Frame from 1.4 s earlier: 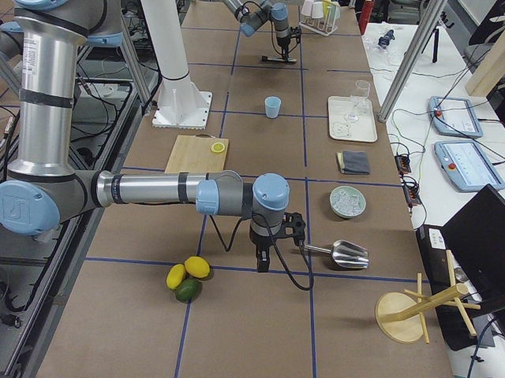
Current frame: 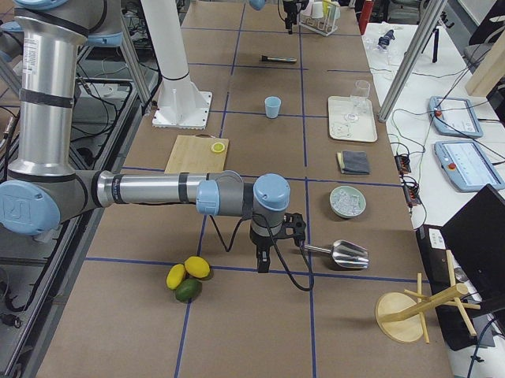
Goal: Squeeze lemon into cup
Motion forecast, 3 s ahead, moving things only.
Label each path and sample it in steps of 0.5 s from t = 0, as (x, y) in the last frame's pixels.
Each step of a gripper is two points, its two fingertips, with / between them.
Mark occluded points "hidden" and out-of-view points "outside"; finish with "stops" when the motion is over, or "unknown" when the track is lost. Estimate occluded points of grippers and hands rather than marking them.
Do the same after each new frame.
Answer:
robot's left gripper: (295, 25)/(291, 34) outside/(290, 0) outside stops

